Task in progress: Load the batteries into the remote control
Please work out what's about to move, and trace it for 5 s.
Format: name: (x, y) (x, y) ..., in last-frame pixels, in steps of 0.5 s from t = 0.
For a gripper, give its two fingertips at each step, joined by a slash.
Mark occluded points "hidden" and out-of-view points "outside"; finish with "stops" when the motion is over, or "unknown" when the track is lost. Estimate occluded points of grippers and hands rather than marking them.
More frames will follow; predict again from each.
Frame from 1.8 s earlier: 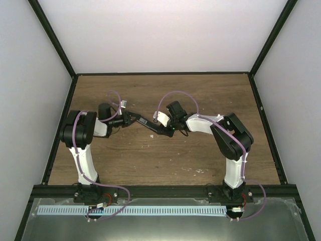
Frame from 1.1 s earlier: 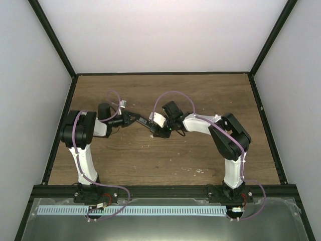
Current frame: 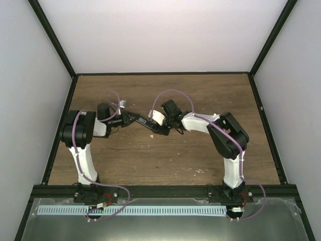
robot's right gripper: (154, 131)/(156, 125) (153, 130)/(156, 122) (159, 126)/(162, 120) (158, 130)/(161, 126) (157, 129)/(159, 126) (156, 128)/(158, 125) (157, 127)/(159, 124) (157, 124)/(159, 121) (157, 123)/(159, 121) (156, 121)/(158, 120) (155, 122)/(157, 120)

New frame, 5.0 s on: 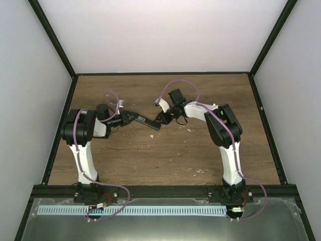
robot's right gripper: (155, 122)/(157, 120) (156, 116)/(159, 115) (161, 124)/(165, 123) (162, 129)/(166, 129) (161, 128)/(164, 128) (161, 129)/(163, 129) (160, 129)/(162, 129) (160, 128)/(162, 129) (160, 128)/(162, 128) (160, 126)/(162, 127) (159, 125)/(161, 125)

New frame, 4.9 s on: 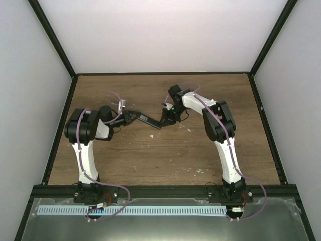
black remote control: (149, 121) (149, 120) (151, 123) (152, 125) (154, 122) (156, 121) (157, 126) (157, 128) (157, 128) (157, 127) (173, 122)
robot's left gripper: (141, 114)/(141, 114) (140, 113)/(141, 112) (142, 114)/(142, 114) (143, 118)/(143, 118) (144, 113)/(144, 113) (148, 111)/(148, 110) (149, 115)/(149, 115) (149, 116)/(149, 116) (149, 115)/(150, 115) (148, 115)/(149, 114) (125, 104)/(130, 104)
robot's right gripper: (160, 126)/(162, 126) (158, 123)/(162, 124) (158, 122)/(164, 122) (158, 108)/(167, 107) (163, 109)/(171, 107) (164, 109)/(167, 106) (154, 124)/(156, 121) (155, 128)/(156, 127) (154, 129)/(154, 128) (154, 129)/(155, 129) (164, 126)/(165, 125)

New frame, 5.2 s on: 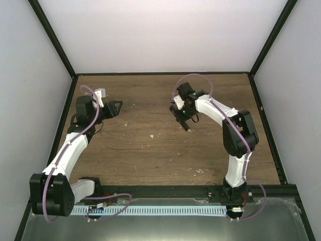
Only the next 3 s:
black remote control: (180, 119) (194, 117) (199, 122) stops
robot's left gripper: (115, 104)/(122, 103) (111, 107)/(119, 105) (110, 107)/(118, 104) (110, 106)/(117, 104) (97, 100)/(111, 97) (88, 97)/(106, 92) (89, 97)/(106, 92)
robot's right gripper: (179, 119)/(180, 118) (196, 117)/(198, 116) (199, 122)/(202, 120) (194, 122)/(201, 119) (183, 115)/(200, 108) (182, 94)/(202, 89) (184, 89)/(204, 85)

